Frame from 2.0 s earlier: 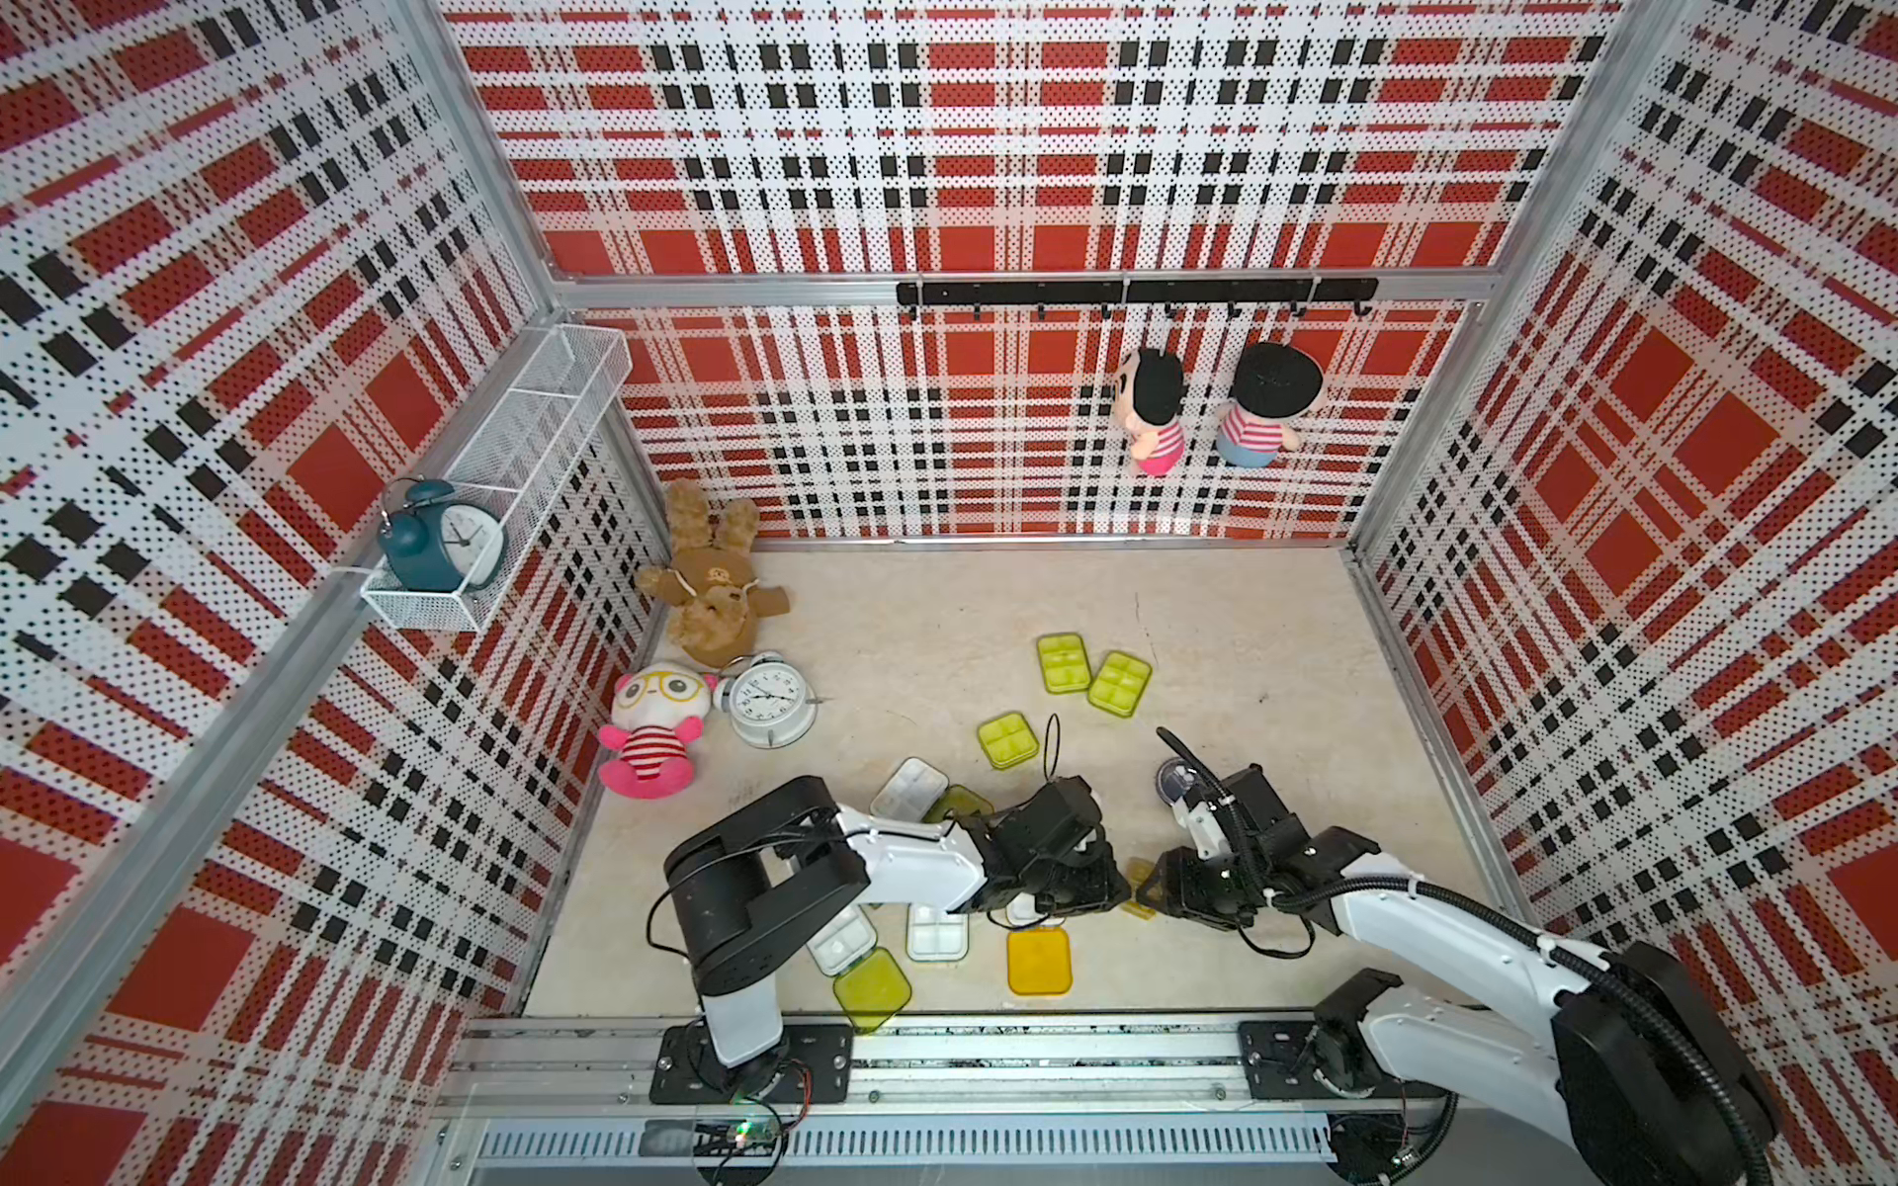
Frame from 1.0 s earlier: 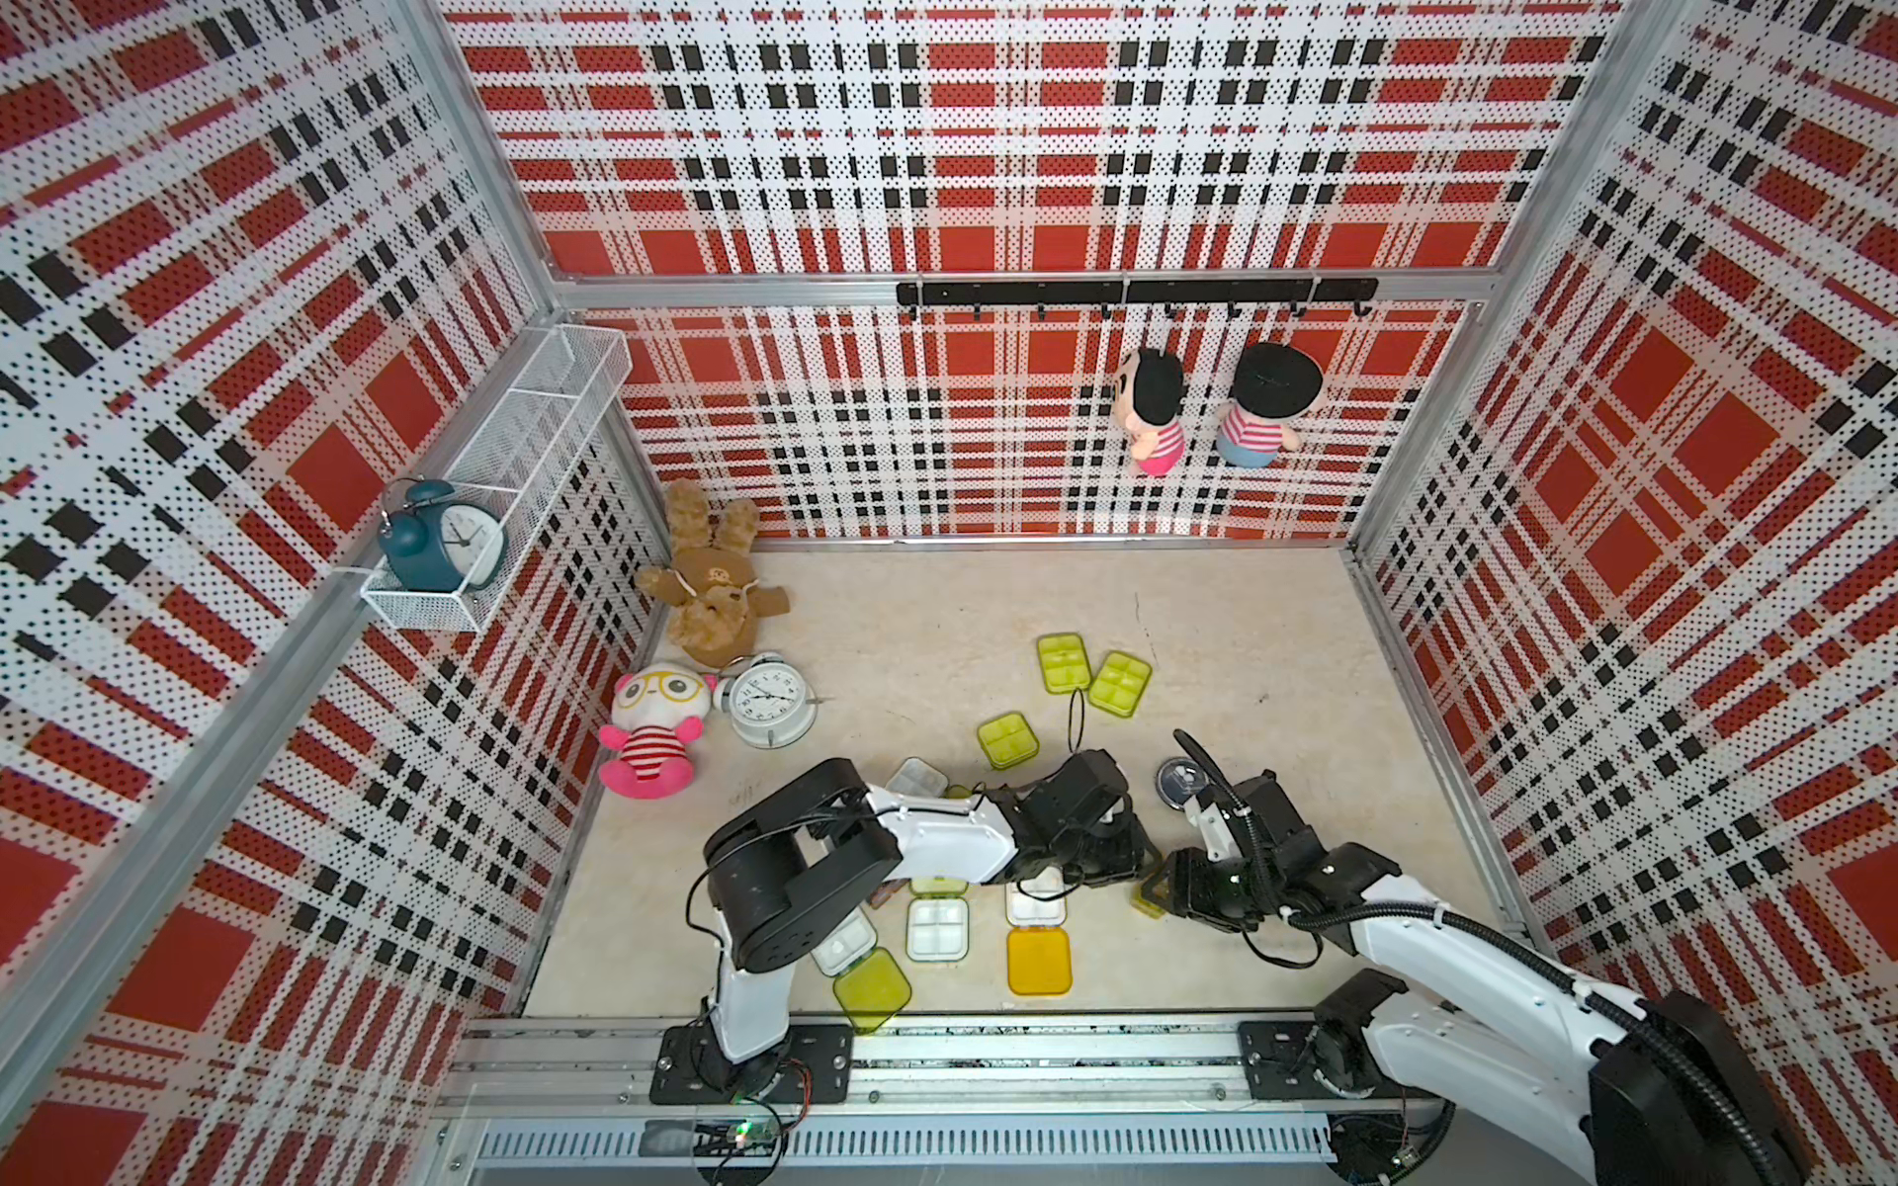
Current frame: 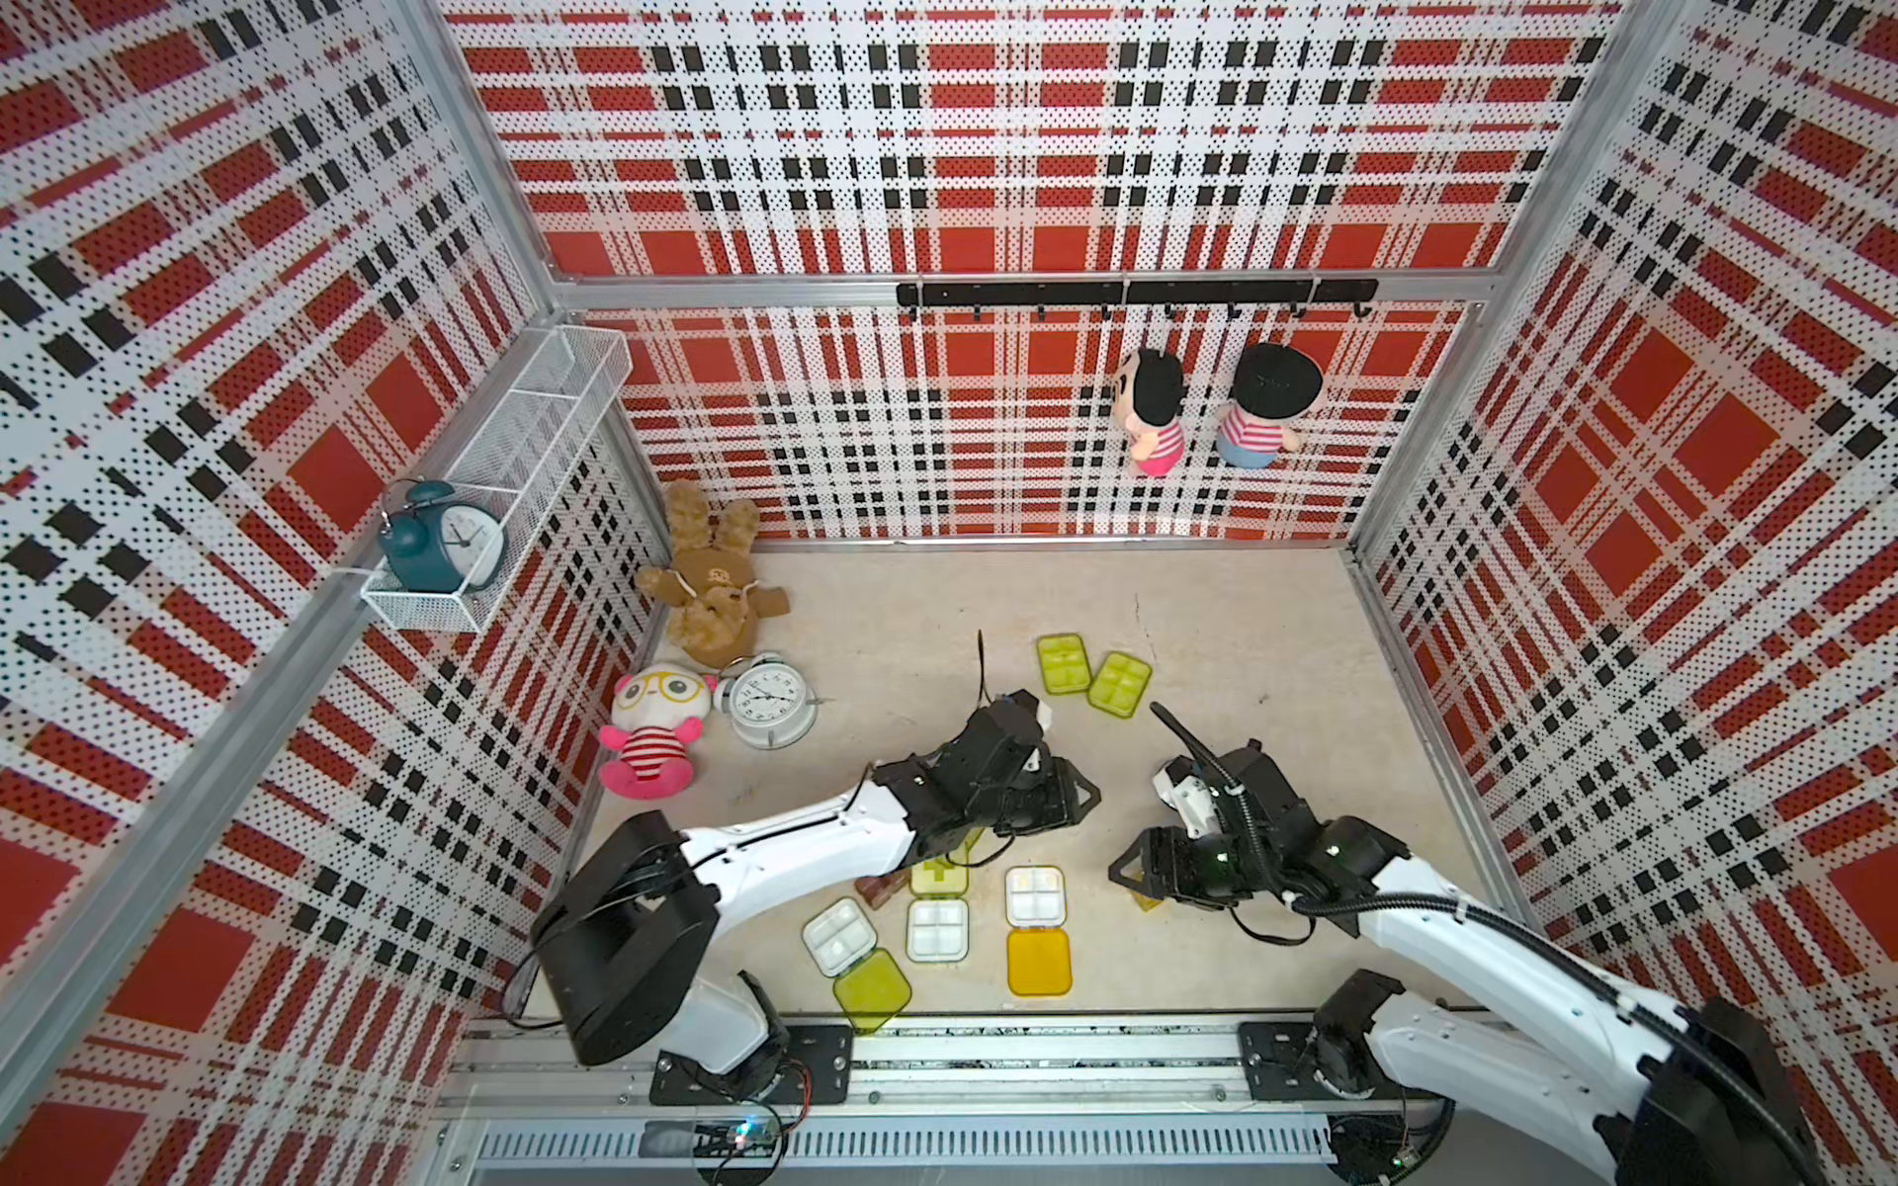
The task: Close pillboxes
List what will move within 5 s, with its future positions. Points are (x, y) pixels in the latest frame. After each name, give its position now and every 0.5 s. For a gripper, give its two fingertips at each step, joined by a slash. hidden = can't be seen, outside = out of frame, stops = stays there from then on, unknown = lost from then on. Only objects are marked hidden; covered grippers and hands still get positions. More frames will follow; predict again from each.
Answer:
white pillbox with orange lid: (1035, 928) (1035, 928) (1035, 928) (1035, 928) (1041, 925) (1075, 909) (1082, 905) (1079, 898) (1069, 884) (1058, 869) (1051, 863)
robot's left gripper: (1075, 803)/(1099, 796) (1027, 891)/(1056, 881) (1008, 970)/(1043, 958) (1001, 981)/(1038, 967) (1016, 972)/(1053, 958) (1063, 955)/(1100, 946) (1058, 937)/(1094, 927) (1062, 941)/(1097, 932) (1073, 922)/(1108, 914) (1036, 872)/(1070, 861) (1003, 864)/(1035, 850)
robot's right gripper: (1111, 872)/(1147, 881) (1062, 902)/(1097, 907) (1077, 945)/(1111, 953) (1072, 950)/(1105, 959) (1069, 954)/(1101, 962) (1080, 944)/(1109, 955) (1107, 924)/(1143, 935) (1092, 933)/(1124, 946) (1080, 906)/(1103, 921) (1047, 855)/(1065, 868) (1036, 831)/(1061, 843)

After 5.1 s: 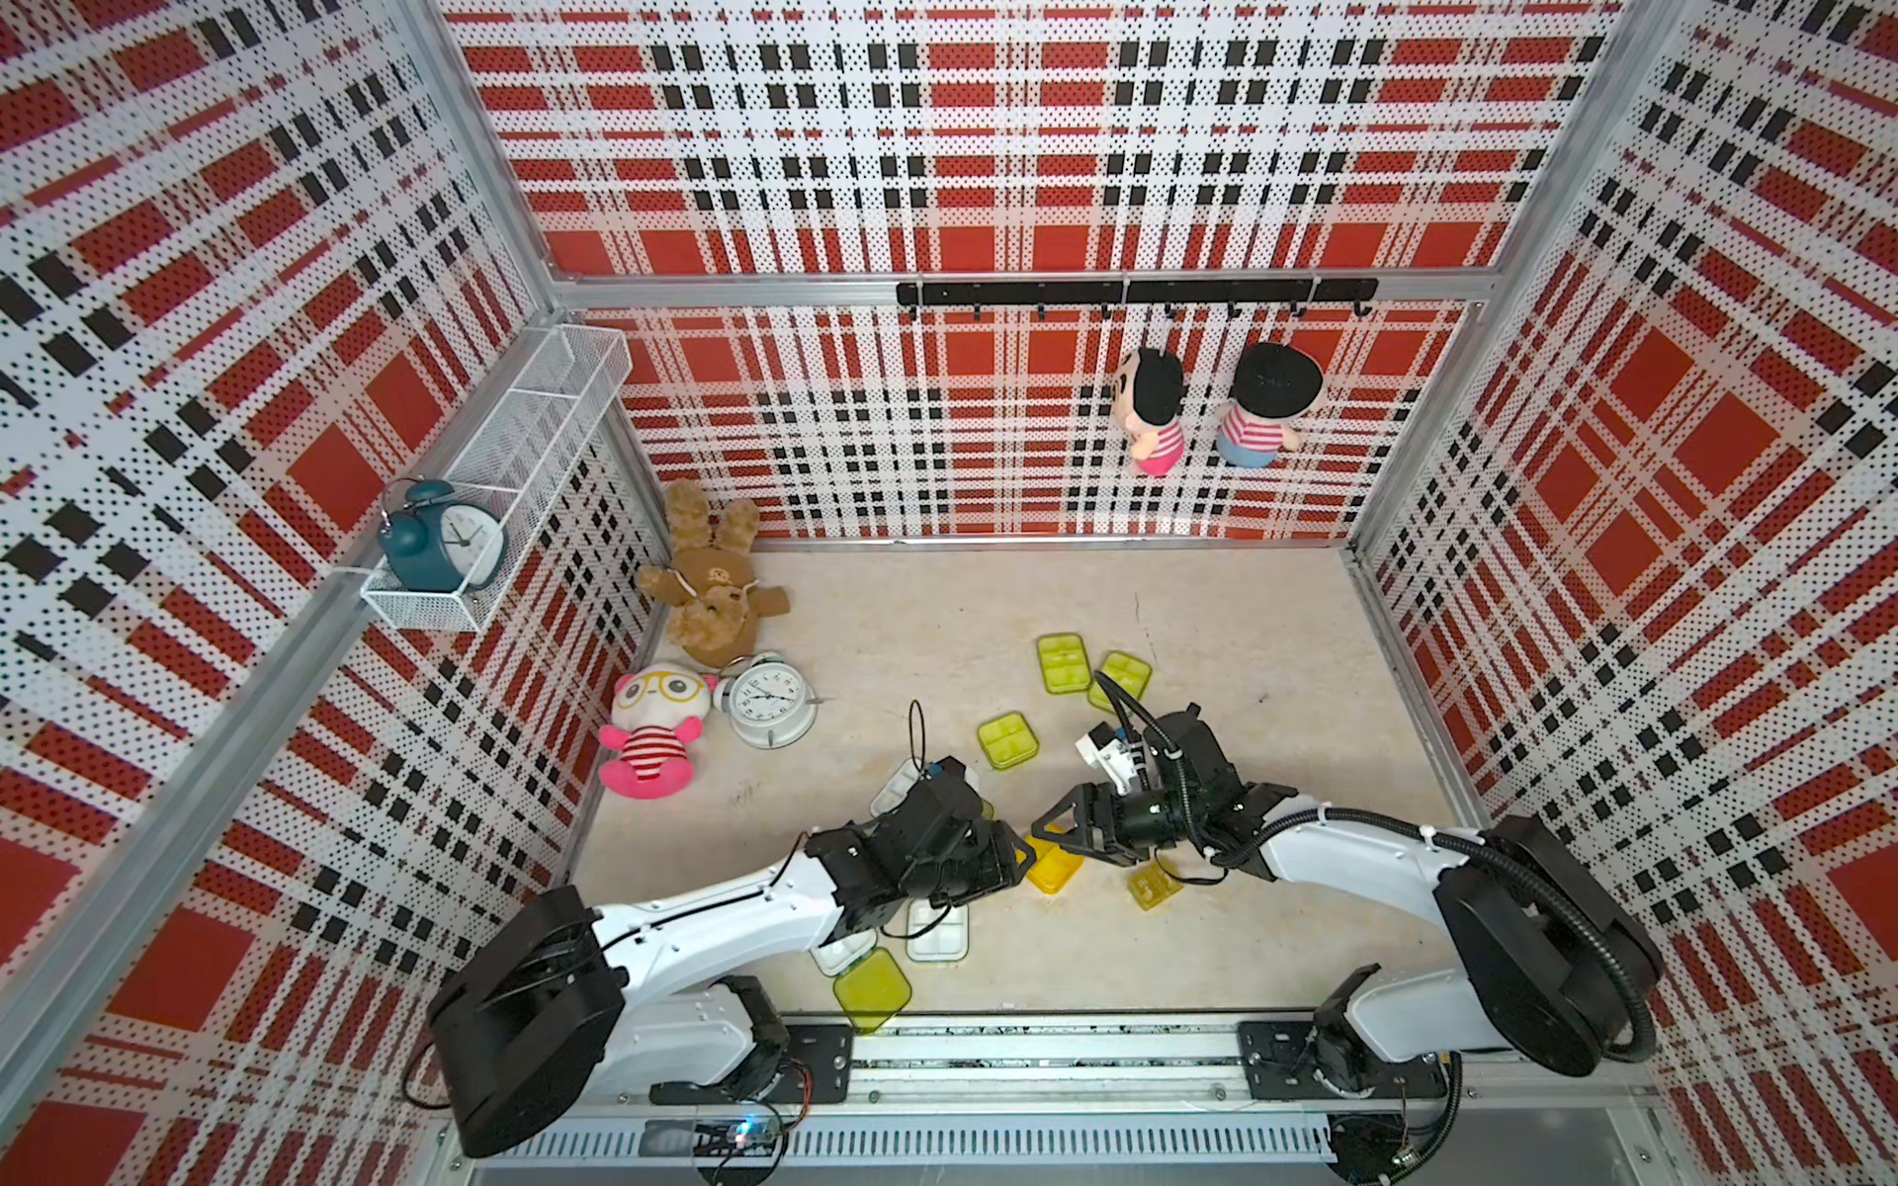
white pillbox with orange lid: (1050, 863) (1044, 863) (1041, 858) (1041, 854) (1047, 849) (1088, 841) (1117, 839) (1138, 839) stops
robot's left gripper: (1001, 867)/(1034, 854) (986, 837)/(1016, 821) (966, 847)/(995, 830) (946, 837)/(975, 820) (928, 836)/(955, 817) (926, 843)/(955, 825) (923, 841)/(955, 820) (906, 837)/(942, 811) (890, 852)/(944, 811) (901, 914)/(952, 868) (906, 932)/(961, 887)
robot's right gripper: (1034, 831)/(1060, 844) (1032, 842)/(1064, 855) (1024, 837)/(1058, 849) (1007, 842)/(1042, 848) (996, 852)/(1027, 860) (1049, 825)/(1079, 837) (1029, 821)/(1063, 832) (1056, 841)/(1095, 849) (994, 836)/(1025, 839) (957, 831)/(987, 835) (970, 849)/(1003, 854)

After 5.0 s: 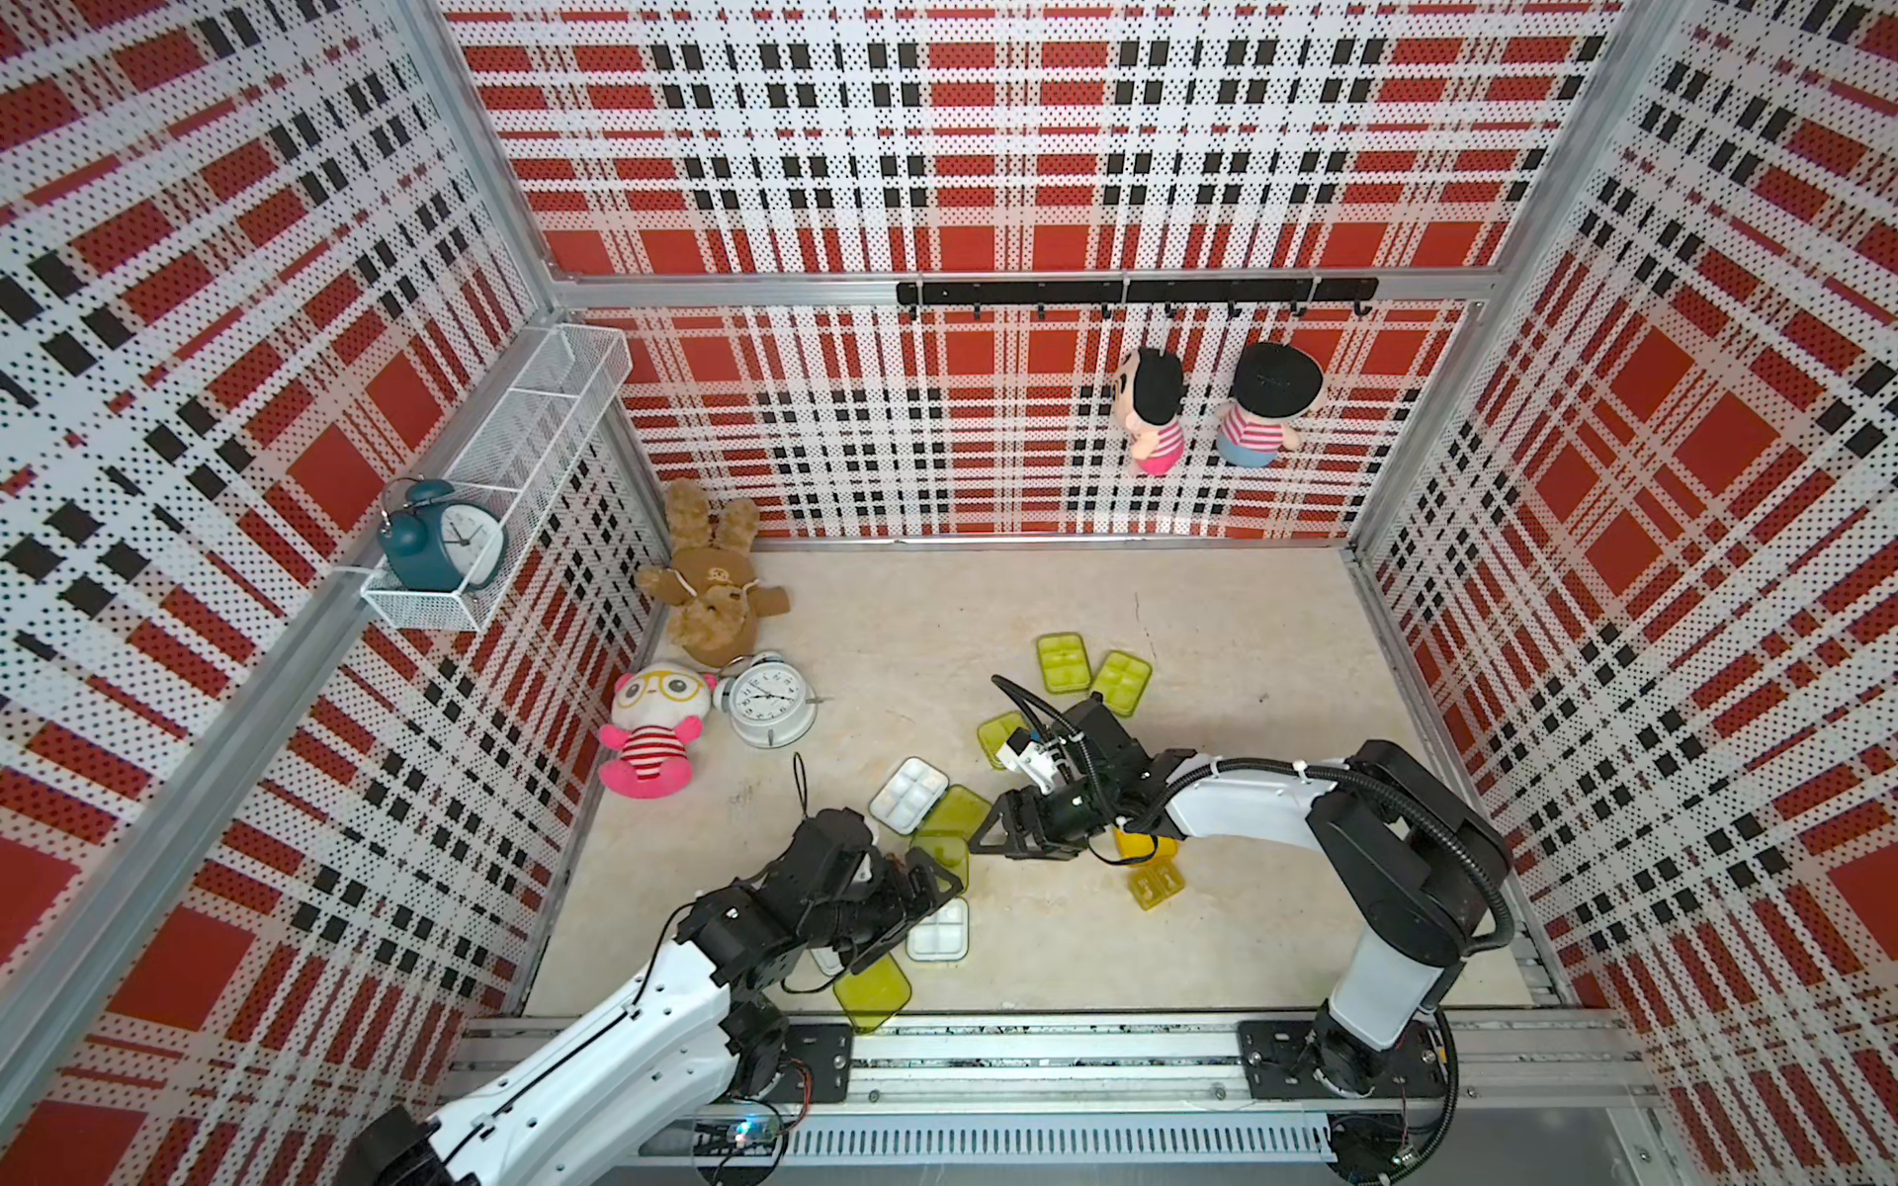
square white pillbox with green lid: (937, 898) (944, 895) (974, 878) (989, 867) (988, 863) (988, 863) (1002, 869) (1002, 869) (1006, 870) (1021, 875) (1025, 878)
robot's left gripper: (906, 932)/(961, 887) (915, 925)/(972, 886) (972, 916)/(1034, 886) (1011, 876)/(1074, 853) (923, 815)/(983, 783) (918, 832)/(982, 809) (954, 841)/(1007, 826) (942, 835)/(996, 817) (967, 840)/(1015, 827) (1012, 839)/(1056, 827) (1025, 833)/(1069, 820)
robot's right gripper: (970, 849)/(1003, 854) (982, 846)/(1016, 850) (1019, 844)/(1052, 849) (1060, 832)/(1093, 840) (1034, 881)/(1064, 887) (1031, 894)/(1058, 902) (1033, 896)/(1061, 905) (1036, 898)/(1061, 907) (1039, 898)/(1062, 906) (1038, 896)/(1061, 903) (1073, 875)/(1100, 884)

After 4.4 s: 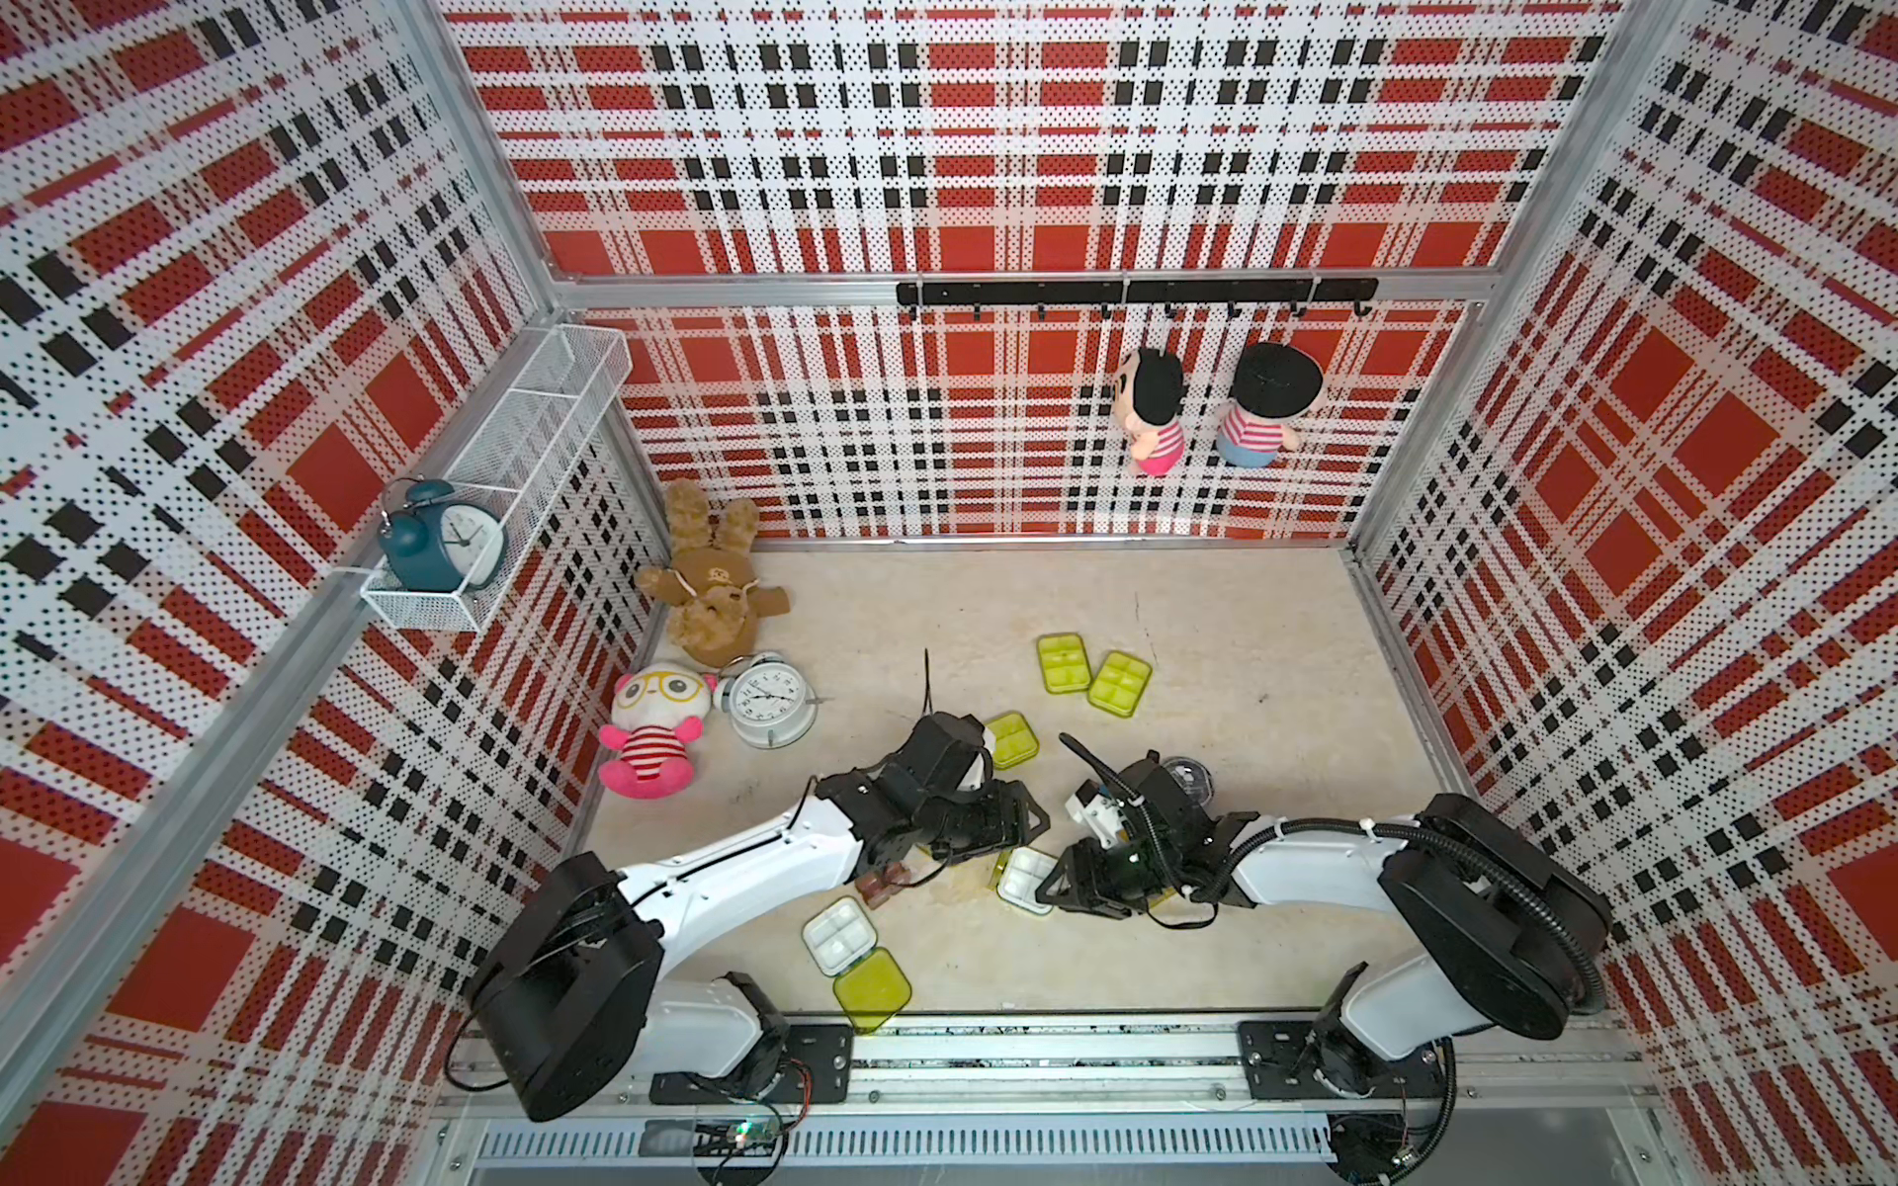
square white pillbox with green lid: (1020, 875) (1024, 877) (1028, 880) (1029, 883) (1029, 884) (1031, 886) (1032, 885) (1034, 878) (1042, 851) (1051, 823) (1054, 789)
robot's left gripper: (1004, 836)/(1049, 824) (1023, 837)/(1067, 824) (1024, 835)/(1068, 821) (1005, 861)/(1047, 846) (998, 868)/(1039, 856) (1003, 882)/(1037, 872) (1006, 890)/(1034, 880) (1004, 887)/(1031, 876) (1010, 884)/(1036, 872) (973, 823)/(1013, 801) (914, 773)/(956, 744)
robot's right gripper: (1037, 898)/(1059, 905) (1063, 872)/(1089, 880) (1067, 878)/(1098, 890) (1046, 893)/(1076, 905) (1039, 883)/(1068, 895) (1037, 883)/(1063, 896) (1037, 880)/(1056, 893) (1042, 883)/(1052, 890) (1040, 884)/(1051, 891) (1069, 846)/(1079, 854) (1050, 783)/(1060, 790)

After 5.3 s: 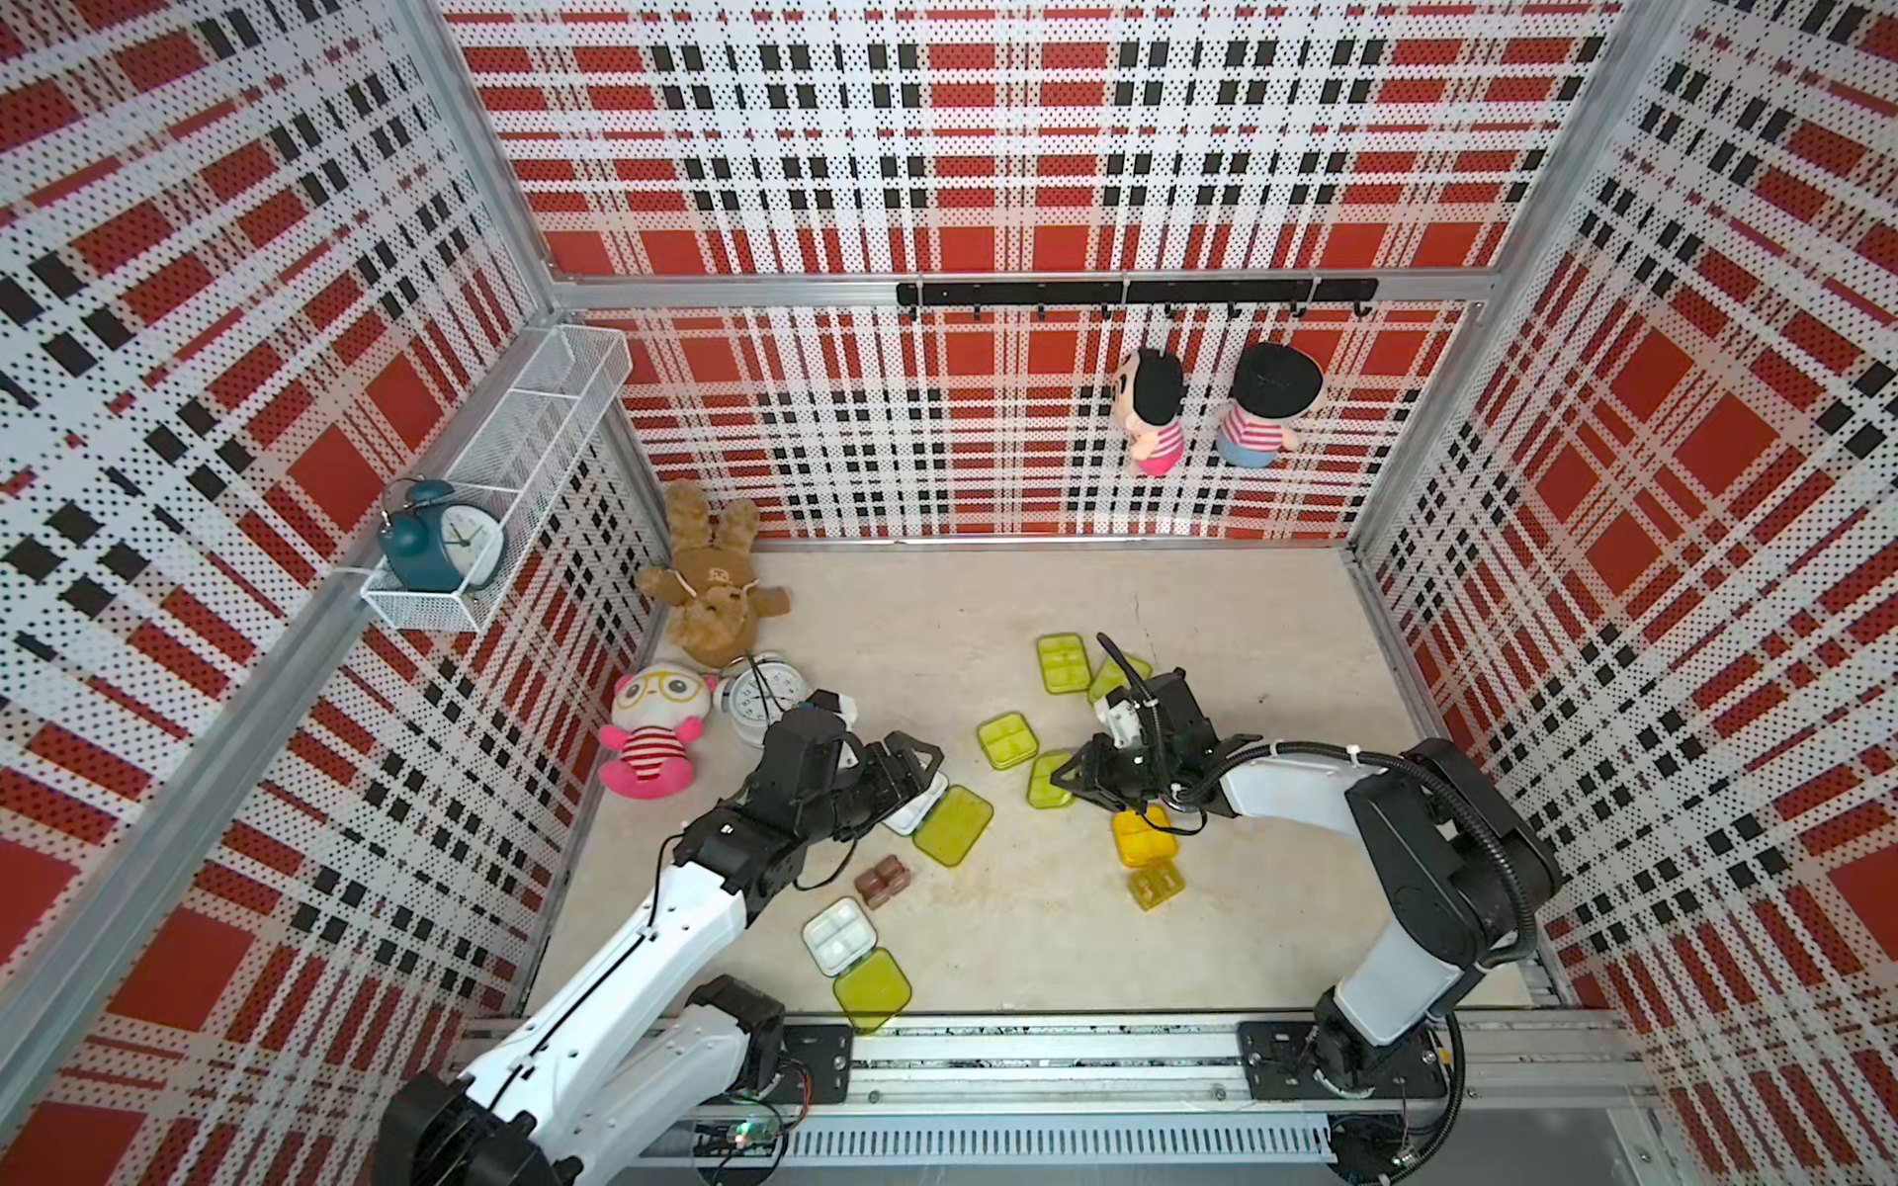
robot's left gripper: (897, 785)/(939, 753) (895, 791)/(938, 759) (879, 793)/(924, 758) (848, 776)/(897, 736) (855, 770)/(904, 737) (863, 774)/(909, 744) (900, 788)/(943, 762) (926, 811)/(969, 785) (932, 816)/(973, 786) (894, 791)/(932, 755) (884, 799)/(921, 763)
robot's right gripper: (1055, 778)/(1066, 785) (1062, 785)/(1085, 798) (1077, 778)/(1116, 794) (987, 810)/(1026, 820) (970, 836)/(1009, 855) (956, 816)/(994, 836) (953, 811)/(989, 833) (960, 808)/(996, 828) (968, 809)/(1008, 822) (957, 794)/(997, 807) (955, 792)/(994, 805)

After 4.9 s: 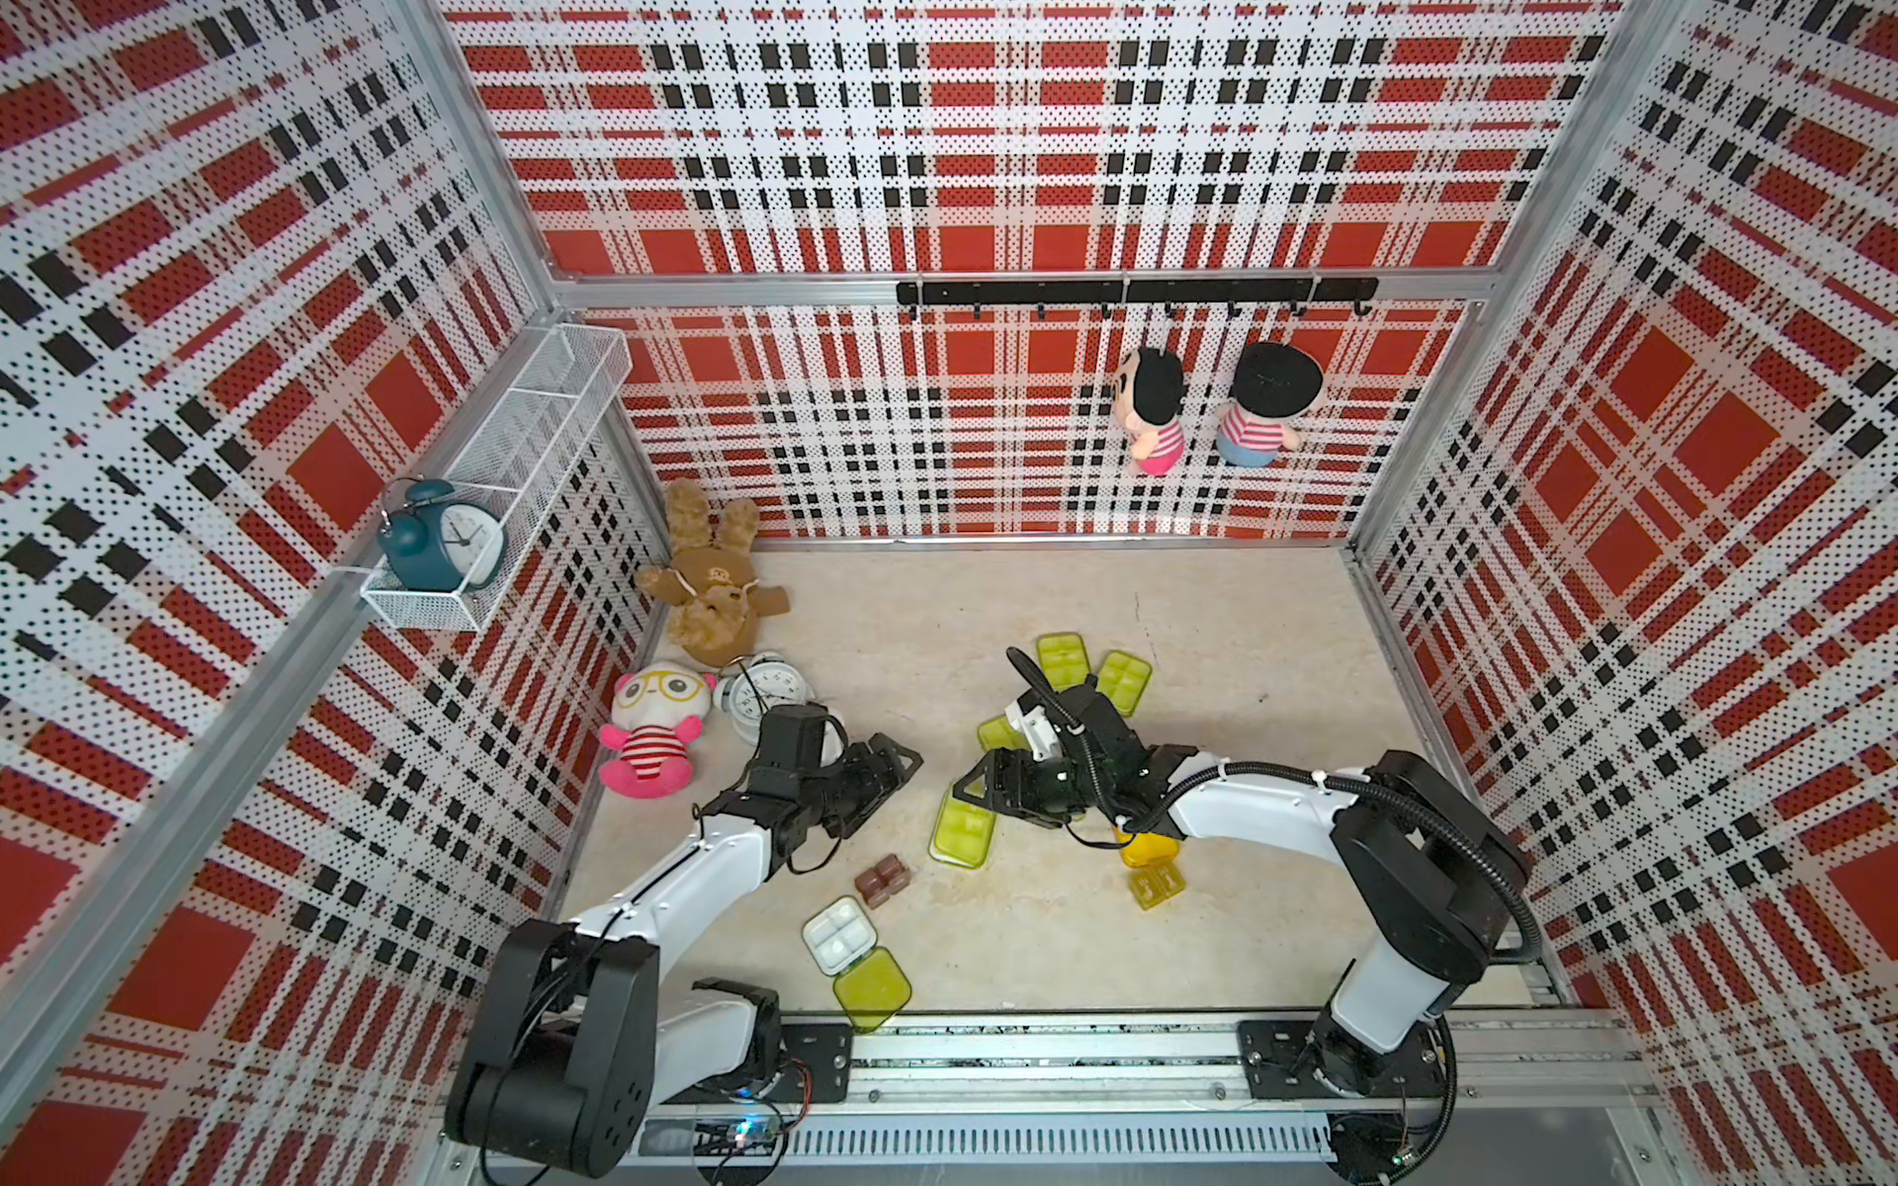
six-compartment white pillbox with green lid: (964, 827) (963, 827) (962, 827) (961, 827) (965, 824) (970, 824) (973, 824) (996, 820) (1020, 815) stops
robot's left gripper: (882, 796)/(919, 760) (908, 815)/(948, 785) (926, 813)/(958, 793) (938, 817)/(957, 804) (947, 805)/(959, 797) (944, 816)/(970, 799) (936, 838)/(964, 823) (955, 831)/(976, 822) (988, 825)/(1009, 817) (926, 789)/(965, 773) (842, 867)/(878, 833)
robot's right gripper: (955, 792)/(994, 805) (965, 806)/(1005, 820) (977, 822)/(1007, 837) (968, 829)/(996, 844) (966, 829)/(991, 845) (973, 817)/(1001, 832) (989, 828)/(1019, 842) (999, 823)/(1029, 836) (1013, 816)/(1043, 830) (986, 812)/(1018, 820) (921, 858)/(955, 846)

